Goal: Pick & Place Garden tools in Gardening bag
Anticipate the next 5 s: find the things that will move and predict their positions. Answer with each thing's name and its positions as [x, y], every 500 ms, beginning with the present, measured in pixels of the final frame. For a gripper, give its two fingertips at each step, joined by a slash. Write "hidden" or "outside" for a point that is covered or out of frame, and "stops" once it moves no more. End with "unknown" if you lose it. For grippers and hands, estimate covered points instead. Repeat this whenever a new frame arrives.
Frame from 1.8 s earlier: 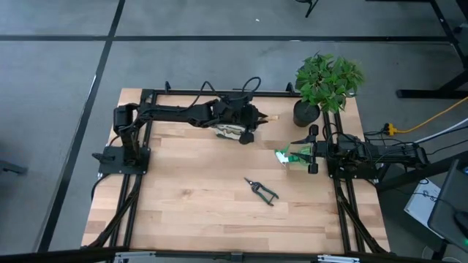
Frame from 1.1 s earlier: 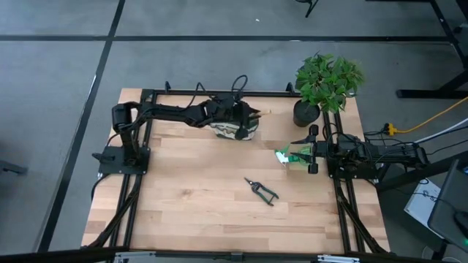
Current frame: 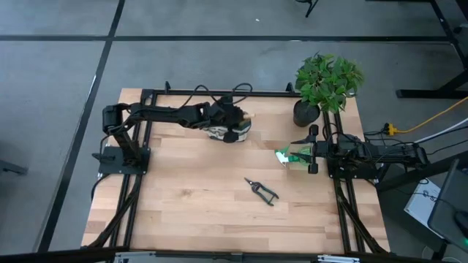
robot's left gripper: [244, 117]/[244, 120] [242, 116]/[244, 123] [254, 117]/[255, 125] [261, 142]/[260, 151] [252, 167]/[250, 175] [249, 173]/[247, 182] [250, 176]/[248, 184] [258, 182]/[255, 190] [266, 193]/[263, 200] [267, 198]/[264, 206] [266, 194]/[264, 202]

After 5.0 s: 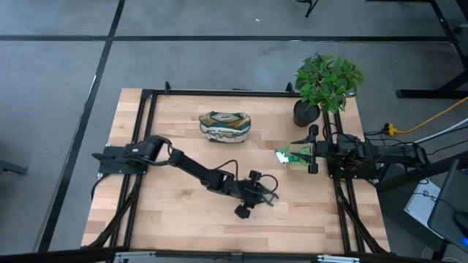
green pruning shears: [263, 191] [262, 192] [260, 190] [258, 186] [258, 182] [256, 174] [252, 164] [246, 147] [226, 129] [224, 122] [229, 119]
robot's left gripper: [266, 194]/[264, 202] [264, 197]/[262, 203] [263, 199]/[263, 200] [262, 191]/[262, 193] [266, 191]/[265, 192] [261, 180]/[261, 182] [257, 170]/[257, 171] [252, 151]/[252, 153] [233, 128]/[234, 129] [226, 119]/[227, 120] [233, 113]/[233, 114]

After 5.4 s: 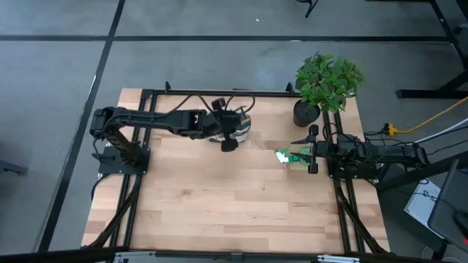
green pruning shears: [233, 119] [244, 148] [254, 158] [260, 139] [255, 132] [250, 125] [244, 119] [235, 119] [231, 115] [230, 113] [230, 117]
robot's left gripper: [239, 120]/[239, 121] [251, 160]/[250, 162] [255, 172]/[254, 173] [263, 147]/[262, 148] [268, 135]/[268, 137] [261, 125]/[261, 127] [249, 124]/[249, 125] [239, 123]/[239, 124] [238, 116]/[238, 118] [239, 114]/[239, 116] [238, 121]/[238, 123]

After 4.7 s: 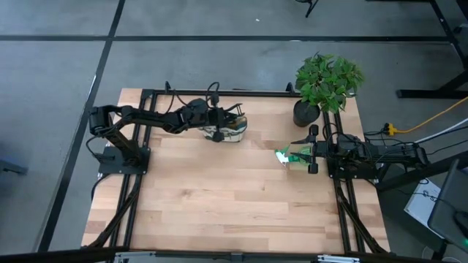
robot's left gripper: [236, 116]/[237, 118] [238, 123]/[238, 126] [236, 119]/[237, 125] [240, 122]/[242, 131] [244, 143]/[244, 153] [244, 159]/[243, 169] [239, 164]/[239, 173] [238, 161]/[238, 170] [238, 159]/[238, 168] [238, 160]/[238, 169] [236, 162]/[236, 172]
robot's right gripper: [290, 153]/[291, 144] [290, 153]/[291, 144] [290, 153]/[291, 144] [290, 153]/[291, 144] [290, 153]/[291, 144] [290, 153]/[291, 144] [291, 153]/[291, 143] [291, 147]/[292, 139] [290, 157]/[290, 148] [292, 162]/[291, 154] [292, 163]/[292, 155]

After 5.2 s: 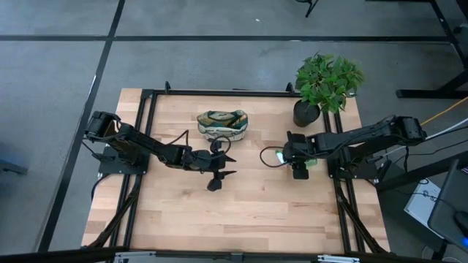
green spray bottle: [297, 156] [298, 156] [301, 157] [294, 162] [286, 164] [275, 167] [268, 183] [267, 190] [268, 196] [269, 197] [265, 192]
robot's left gripper: [236, 163]/[236, 172] [236, 163]/[235, 172] [235, 164]/[235, 173] [235, 165]/[234, 174] [235, 170]/[234, 179] [243, 174]/[241, 184] [244, 173]/[242, 184] [250, 183]/[245, 195] [253, 191]/[249, 199] [251, 193]/[250, 196] [251, 190]/[250, 193]
robot's right gripper: [293, 164]/[292, 155] [294, 164]/[294, 155] [295, 166]/[294, 158] [290, 173]/[290, 168] [277, 173]/[275, 167] [264, 171]/[262, 164] [261, 195]/[257, 189] [259, 200]/[254, 194] [260, 202]/[256, 196] [260, 202]/[256, 196] [263, 204]/[253, 190]

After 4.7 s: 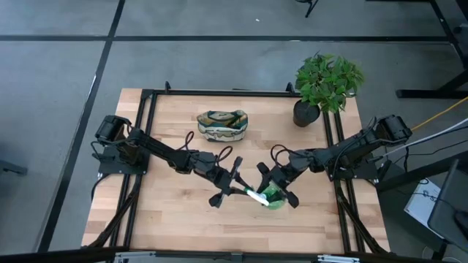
green spray bottle: [269, 197] [261, 187] [248, 172] [251, 163] [253, 157] [255, 152] [258, 147] [264, 138] [271, 126] [271, 115] [255, 100]
robot's left gripper: [252, 192]/[250, 195] [248, 184]/[248, 187] [240, 171]/[239, 174] [242, 160]/[241, 163] [243, 156]/[243, 159] [245, 151]/[245, 154] [246, 145]/[246, 148] [248, 141]/[248, 144] [251, 129]/[252, 133] [250, 116]/[251, 119] [242, 103]/[244, 106]
robot's right gripper: [260, 202]/[255, 194] [264, 198]/[256, 184] [279, 195]/[272, 180] [285, 181]/[281, 165] [286, 174]/[283, 157] [285, 166]/[282, 150] [283, 158]/[283, 142] stops

